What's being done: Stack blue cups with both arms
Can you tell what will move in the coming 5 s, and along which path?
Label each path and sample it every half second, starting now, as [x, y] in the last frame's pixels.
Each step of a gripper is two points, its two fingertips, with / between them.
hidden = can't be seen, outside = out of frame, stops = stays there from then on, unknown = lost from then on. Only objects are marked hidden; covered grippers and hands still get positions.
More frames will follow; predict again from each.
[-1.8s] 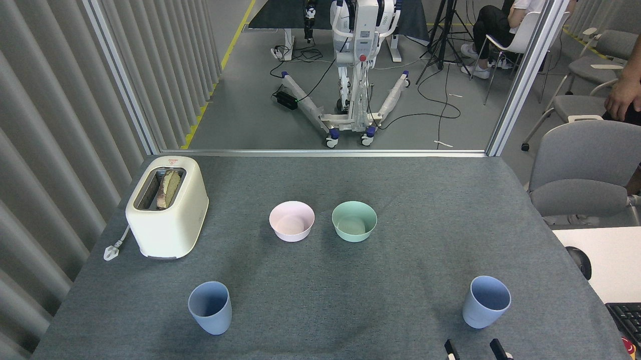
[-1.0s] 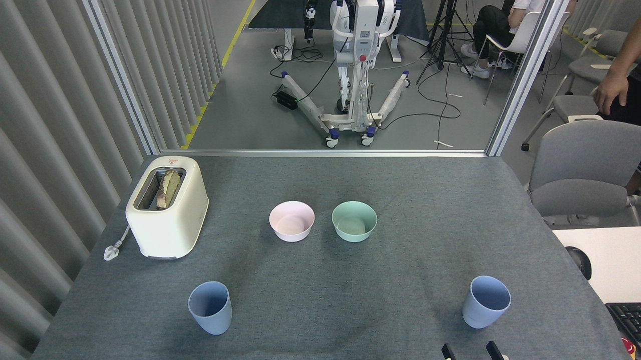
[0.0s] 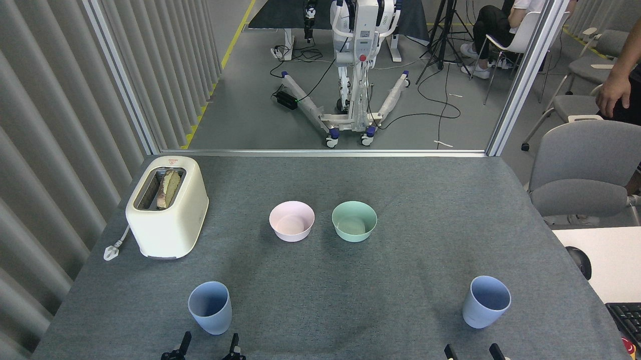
blue cup: [210, 307] [210, 307] [209, 307] [207, 299] [277, 306] [296, 316] [295, 319] [292, 325] stops
robot's left gripper: [187, 332]/[231, 332] [188, 315]/[231, 315] [193, 308]/[226, 307] [199, 299]/[220, 299] [269, 301]/[288, 307] [284, 312]/[309, 323] [272, 308]/[311, 324] [224, 312]/[269, 322] [153, 353]/[202, 350] outside outside
robot's right gripper: [494, 343]/[452, 344] [493, 345]/[451, 346] [491, 346]/[450, 347] [490, 348]/[448, 349] [488, 348]/[447, 348] [489, 349]/[447, 349] [488, 349]/[447, 349] [487, 345]/[447, 347] [493, 347]/[451, 347] [513, 341]/[469, 339] [506, 319]/[464, 317]

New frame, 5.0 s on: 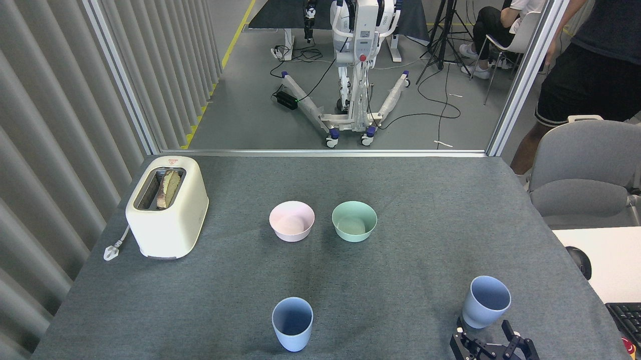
blue cup: [486, 302] [484, 300] [486, 296] [403, 254] [303, 263] [288, 282] [291, 297] [292, 306] [292, 311] stops
robot's right gripper: [506, 319]/[464, 317] [501, 307]/[463, 304] [489, 304]/[470, 303] [422, 252]/[402, 258] [302, 257]/[282, 272] [303, 290]/[282, 307] [310, 293]/[282, 315] [314, 295]/[281, 321] [315, 295]/[279, 322] [315, 287]/[278, 315] [397, 244]/[357, 255]

